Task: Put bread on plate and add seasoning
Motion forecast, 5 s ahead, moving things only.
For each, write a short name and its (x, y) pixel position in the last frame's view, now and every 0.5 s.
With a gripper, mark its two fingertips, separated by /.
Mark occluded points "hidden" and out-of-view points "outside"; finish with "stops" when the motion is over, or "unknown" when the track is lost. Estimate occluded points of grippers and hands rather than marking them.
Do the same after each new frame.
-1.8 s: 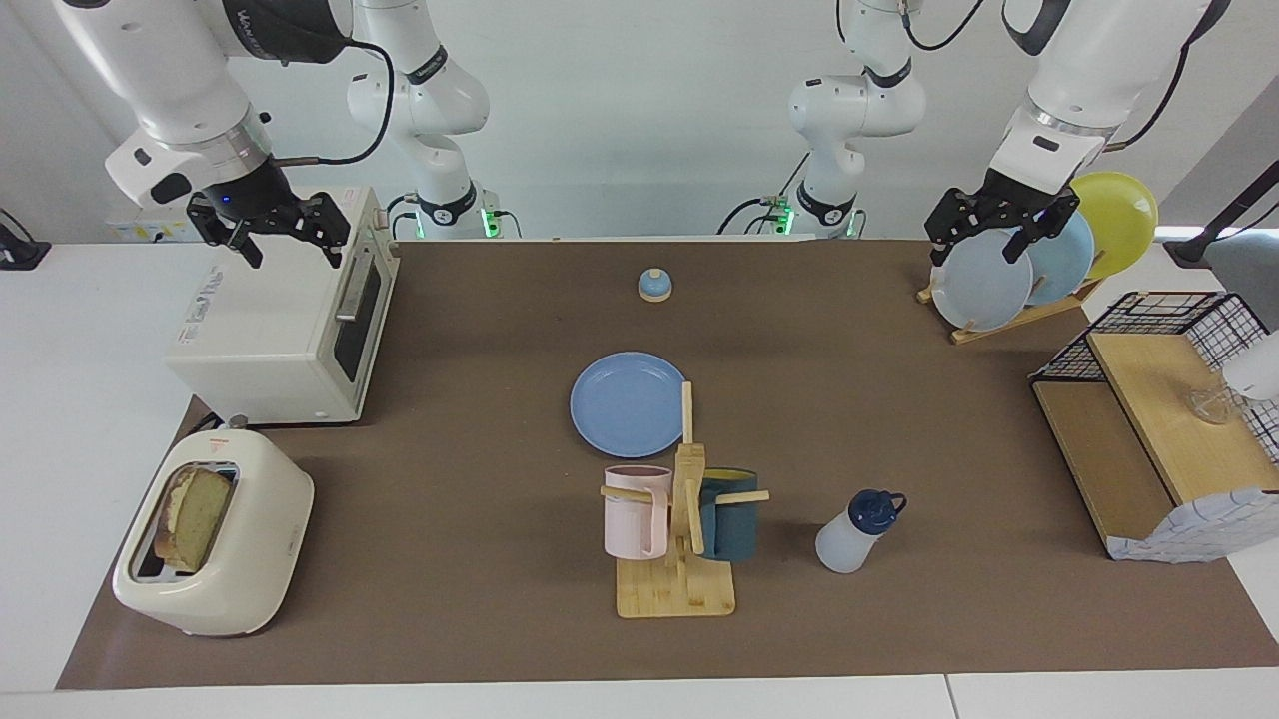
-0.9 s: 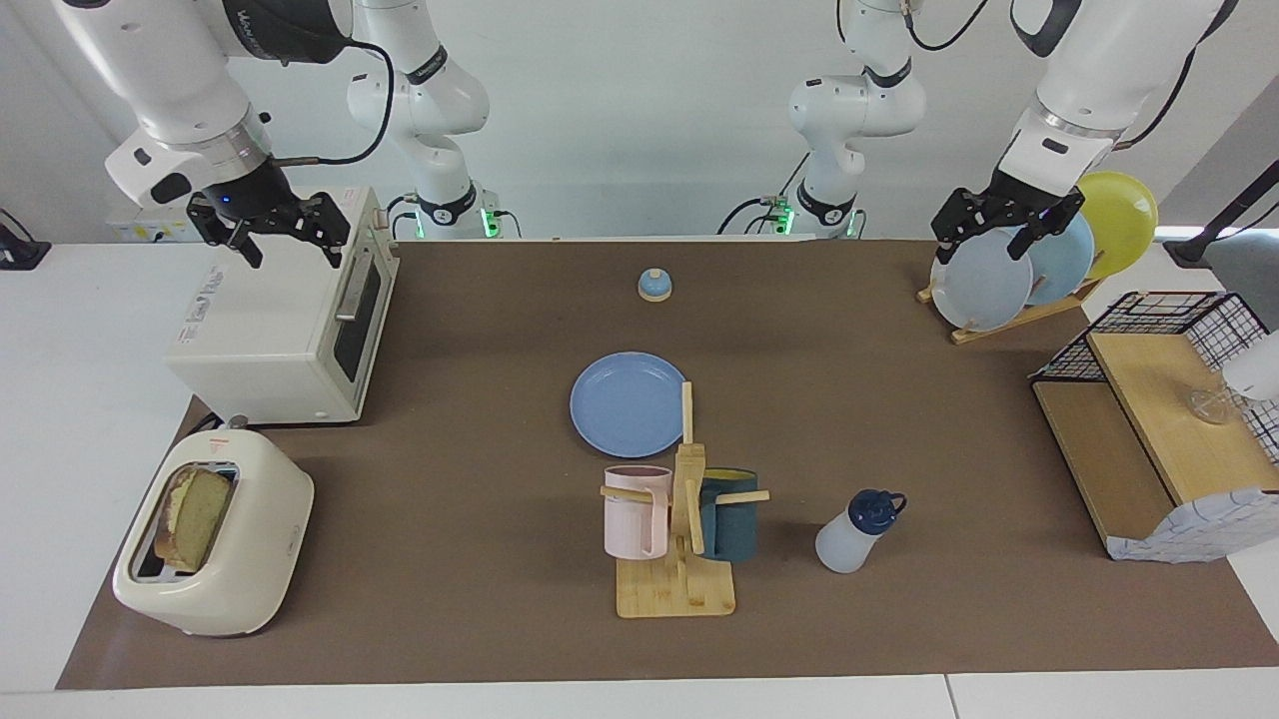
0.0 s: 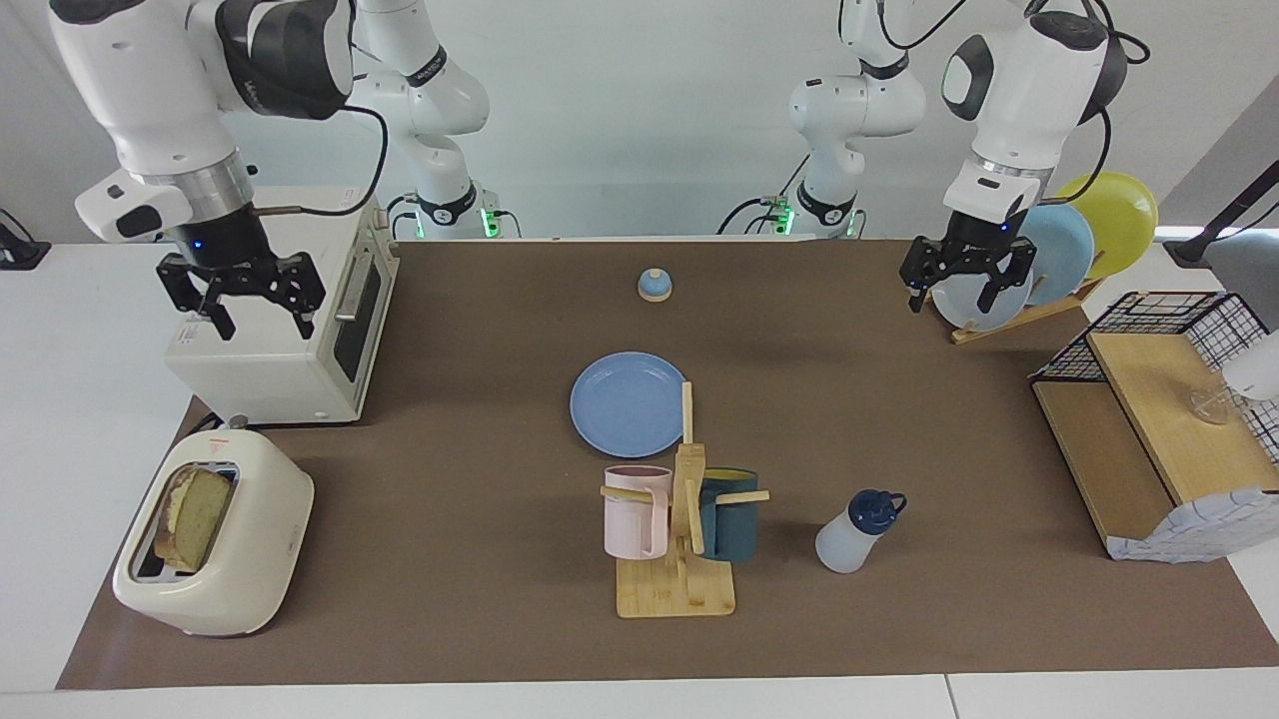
slice of bread: (194, 519) (194, 519) (194, 519) (197, 519) (257, 454) (355, 402) (531, 380) (639, 378) (643, 391) (622, 397) (607, 401)
seasoning bottle with blue cap: (853, 531) (853, 531) (853, 531) (853, 531) (853, 531) (853, 531) (853, 531) (855, 532) (858, 534) (869, 522) (876, 467)
robot's left gripper: (921, 308)/(984, 307) (873, 351)/(933, 353) (827, 413)/(885, 421) (810, 451)/(868, 460) (823, 493)/(883, 495) (827, 529)/(889, 529) (828, 541)/(891, 540) (825, 546)/(887, 545) (836, 554)/(874, 552) (842, 549)/(875, 549) (859, 475)/(895, 485)
robot's right gripper: (232, 335)/(306, 334) (194, 446)/(268, 444) (162, 484)/(237, 482) (182, 494)/(204, 491) (161, 451)/(172, 449) (340, 354)/(347, 352) (516, 351)/(521, 350) (633, 352)/(638, 351) (644, 360)/(648, 358) (586, 381)/(590, 380) (572, 382)/(589, 379)

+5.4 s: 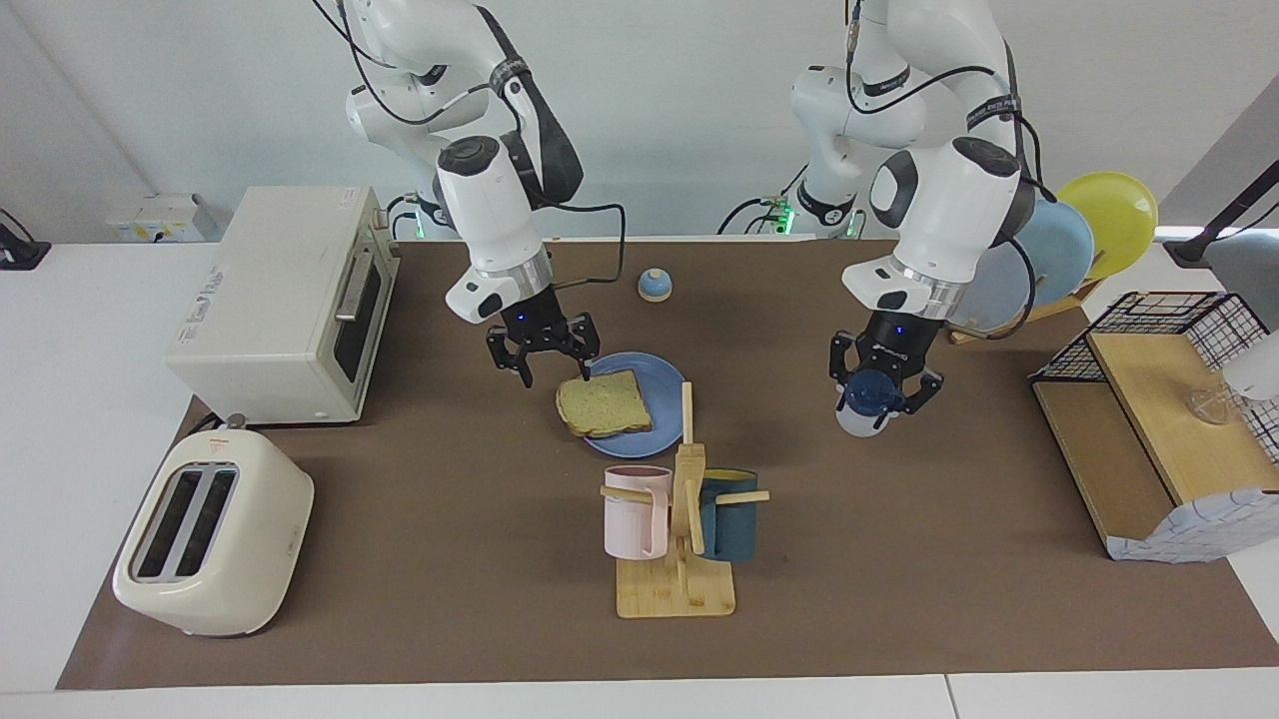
seasoning bottle with blue cap: (867, 403) (814, 322) (767, 284) (757, 278) stops
robot's left gripper: (845, 405)/(877, 421) (803, 312)/(825, 334) (755, 281)/(769, 304) stops
robot's right gripper: (531, 384)/(585, 378) (449, 347)/(512, 347) (352, 297)/(418, 296) (322, 267)/(391, 269) (293, 258)/(365, 259) (279, 246)/(353, 247) (280, 249)/(353, 249) (382, 243)/(447, 225) (592, 222)/(643, 199) (696, 229)/(719, 219) (696, 239)/(717, 230)

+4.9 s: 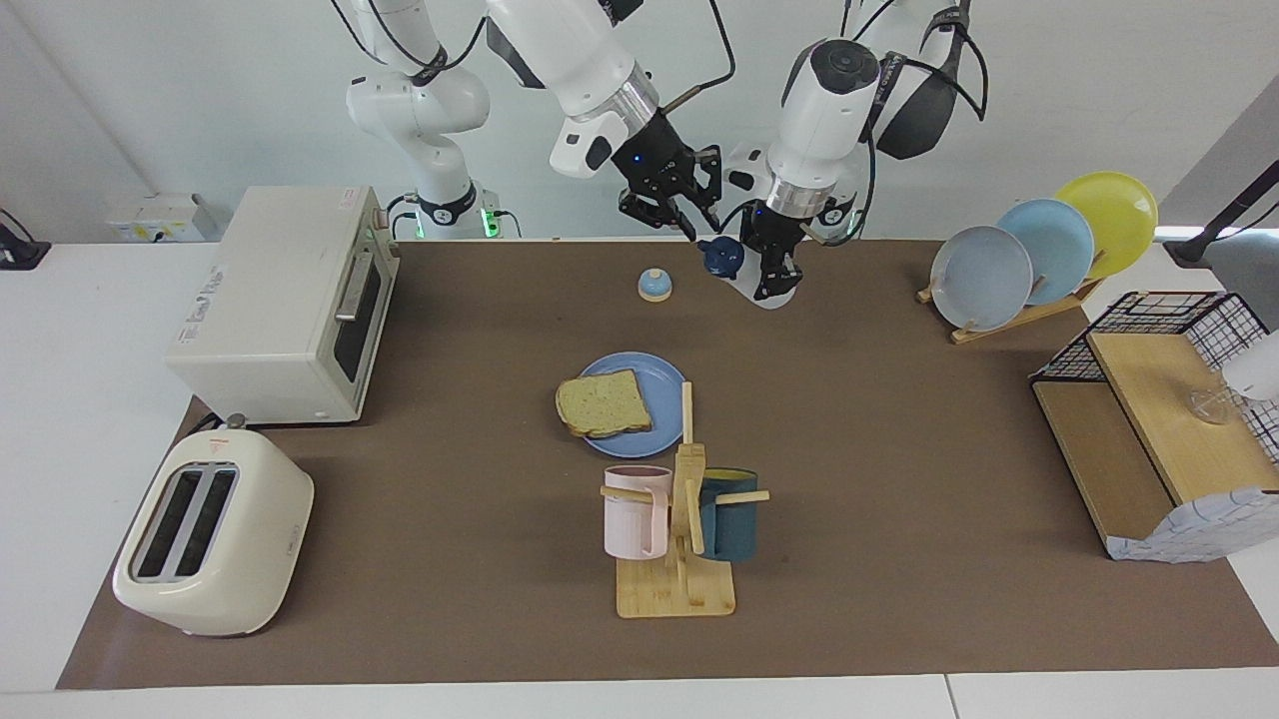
robot's right gripper: (696, 237)/(718, 228) (696, 247)/(714, 239) (699, 246)/(710, 242) (704, 244)/(705, 244) (696, 248)/(713, 241) (697, 256)/(713, 249) (703, 256)/(705, 255) (701, 257)/(703, 256) (690, 262)/(691, 261) (682, 262)/(683, 261) (664, 270)/(666, 269)

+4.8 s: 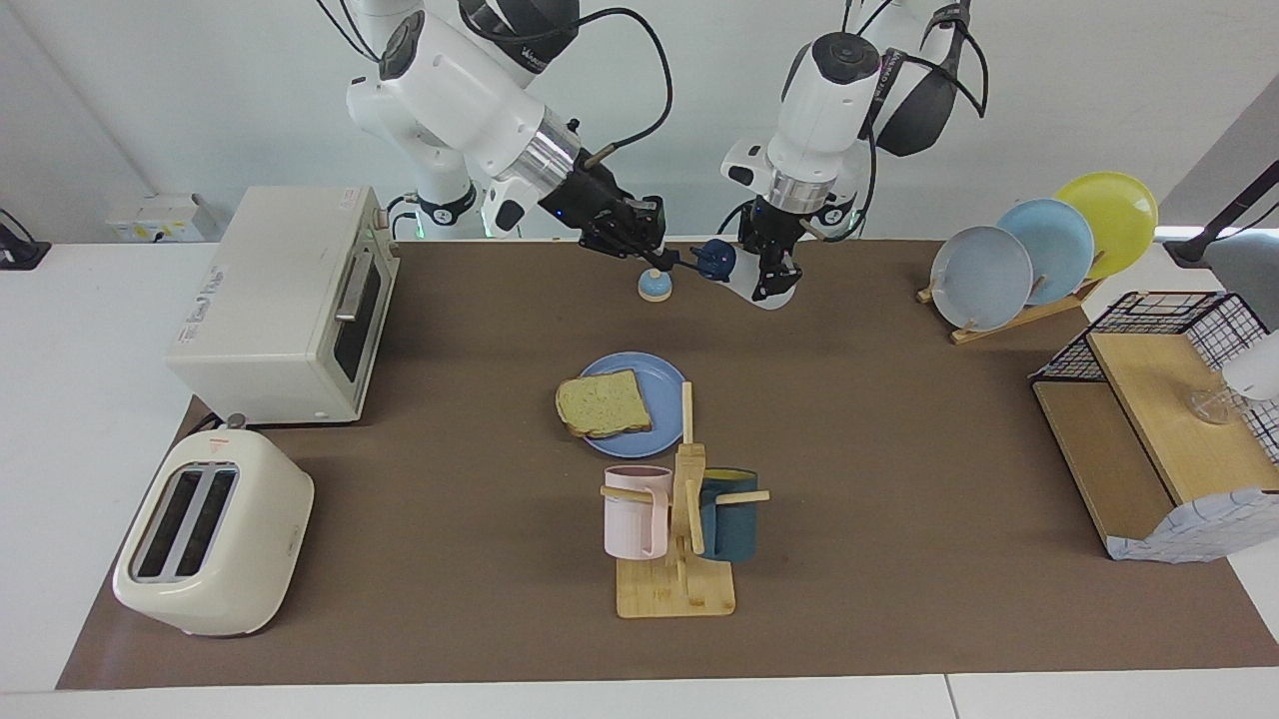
seasoning bottle with blue cap: (747, 274) (748, 276) (755, 279) (775, 290) (773, 321) (763, 356) (746, 355) (730, 355) (710, 359) (695, 360) (714, 377)
robot's left gripper: (747, 276)/(760, 299) (749, 277)/(762, 300) (756, 280)/(768, 303) (779, 293)/(793, 314) (779, 324)/(793, 343) (780, 355)/(792, 374) (764, 355)/(766, 372) (756, 353)/(751, 368) (736, 357)/(721, 370) (718, 361)/(699, 373) (756, 386)/(740, 400)
robot's right gripper: (670, 266)/(671, 266) (637, 280)/(656, 275) (457, 280)/(522, 277) (322, 244)/(393, 242) (276, 259)/(347, 260) (294, 256)/(366, 255) (296, 265)/(367, 264) (274, 269)/(345, 271) stops

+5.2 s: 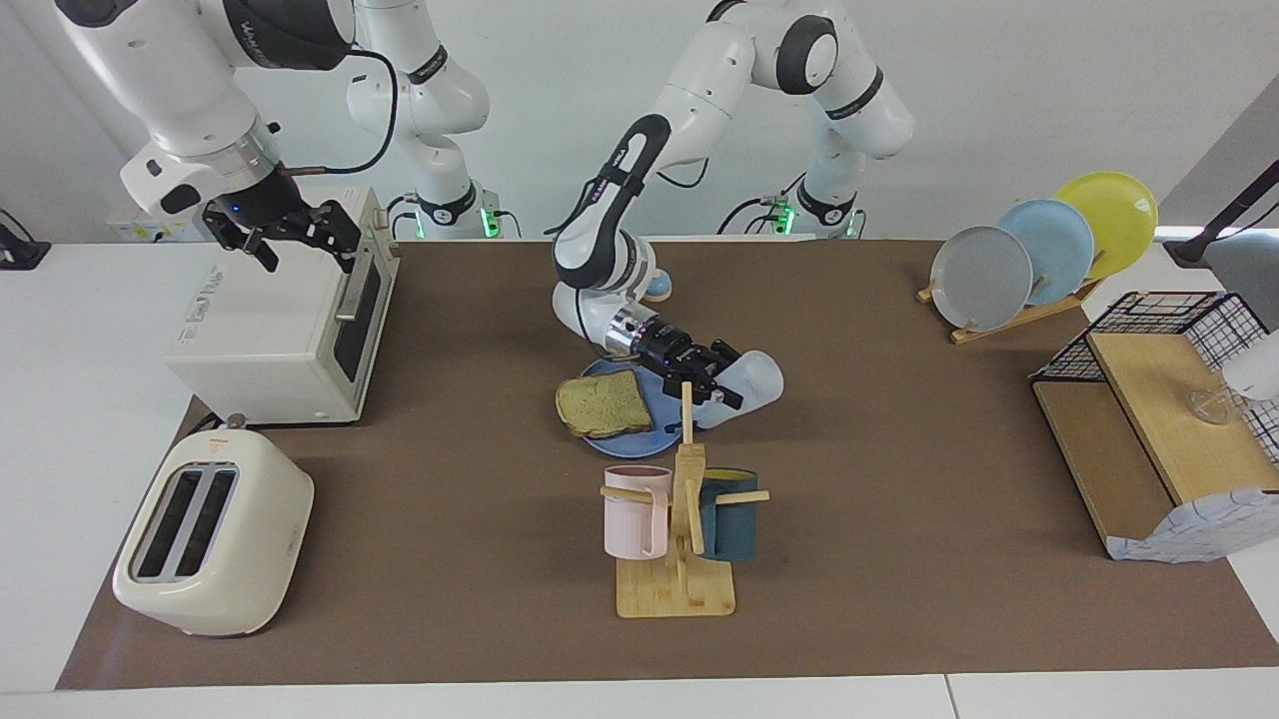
seasoning bottle with blue cap: (731, 391) (672, 353) (709, 379) (685, 371) (677, 358) (726, 372) (773, 374) (825, 402) (867, 442) (877, 484) (869, 531)
robot's left gripper: (758, 389)/(742, 404) (696, 355)/(676, 366) (742, 382)/(726, 396) (711, 372)/(693, 383) (702, 361)/(685, 372) (744, 380)/(741, 391) (777, 369)/(792, 380) (829, 401)/(860, 410) (859, 458)/(896, 461) (851, 516)/(885, 520) (843, 556)/(878, 559)

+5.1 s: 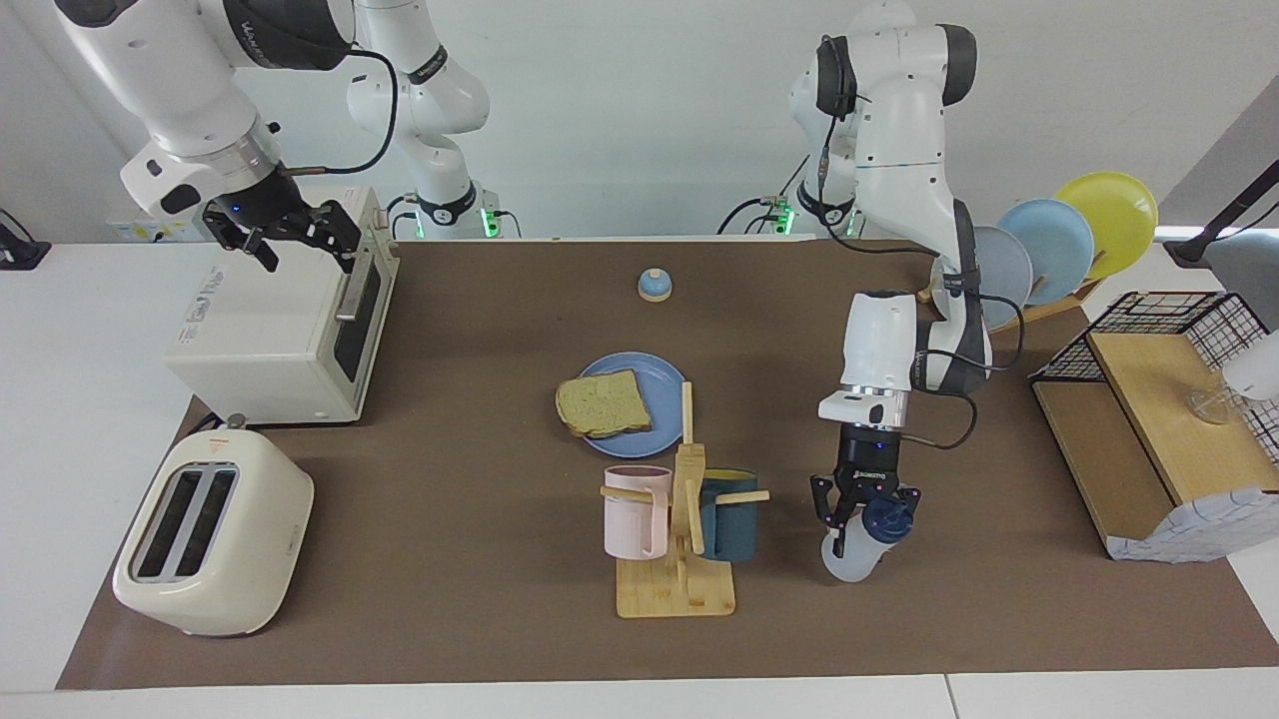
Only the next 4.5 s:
robot's left gripper: (843, 556)/(877, 559) (837, 554)/(865, 557) (822, 543)/(878, 549) (819, 526)/(878, 532) (812, 464)/(873, 466) (792, 400)/(857, 396) (887, 300)/(955, 299) (975, 260)/(1041, 264) (979, 257)/(1047, 261) (990, 246)/(1060, 248)

